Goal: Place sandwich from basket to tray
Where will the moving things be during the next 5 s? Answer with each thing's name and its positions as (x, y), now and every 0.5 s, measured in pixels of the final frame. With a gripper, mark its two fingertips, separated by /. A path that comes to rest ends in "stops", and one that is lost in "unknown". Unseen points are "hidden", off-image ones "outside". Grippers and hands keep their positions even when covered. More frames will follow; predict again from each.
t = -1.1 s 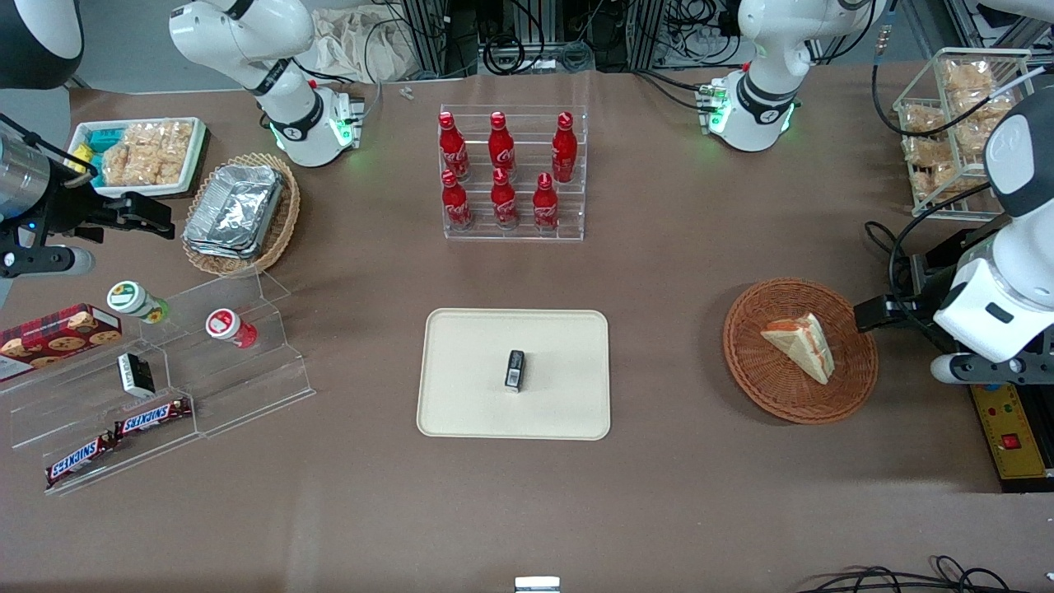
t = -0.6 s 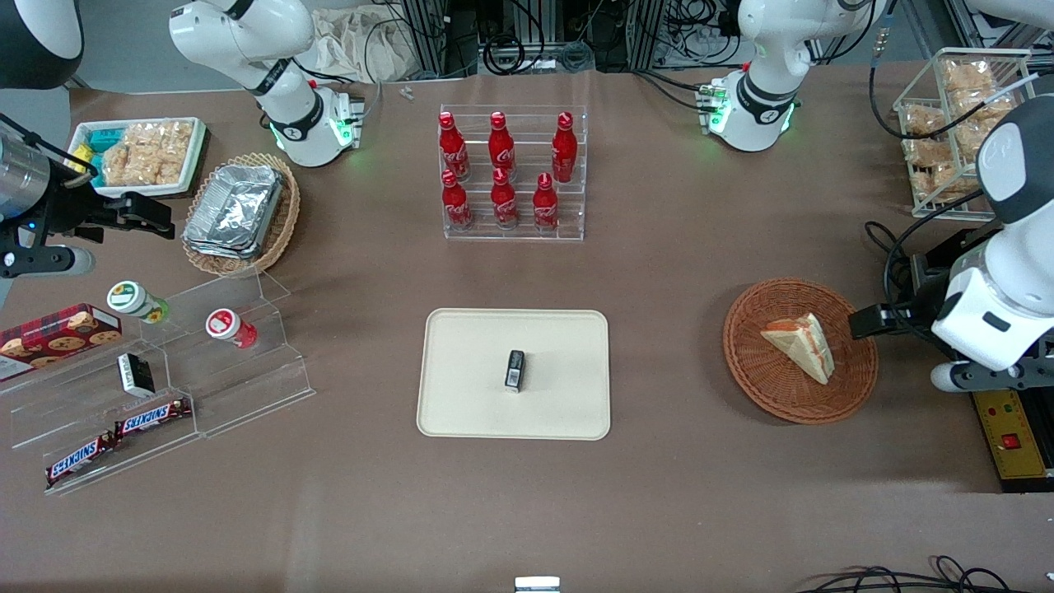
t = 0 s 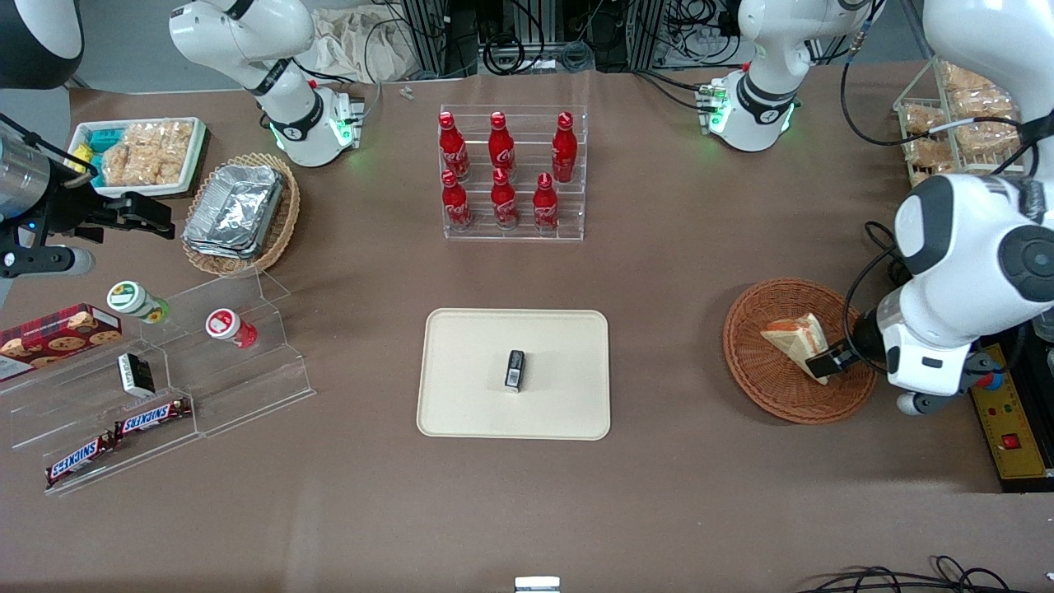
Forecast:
triangular sandwich: (802, 346) (802, 346) (802, 346) (807, 350) (836, 353) (828, 342) (746, 354) hidden hidden hidden (575, 384)
gripper: (819, 376)/(860, 347) (803, 372)/(833, 341) (795, 357)/(821, 326) (799, 356)/(809, 342) (844, 359)/(849, 350) (835, 335)/(844, 329) (686, 369)/(697, 366) (597, 381)/(607, 380) (574, 374)/(583, 374) (566, 383)/(596, 381) (615, 388)/(665, 378)

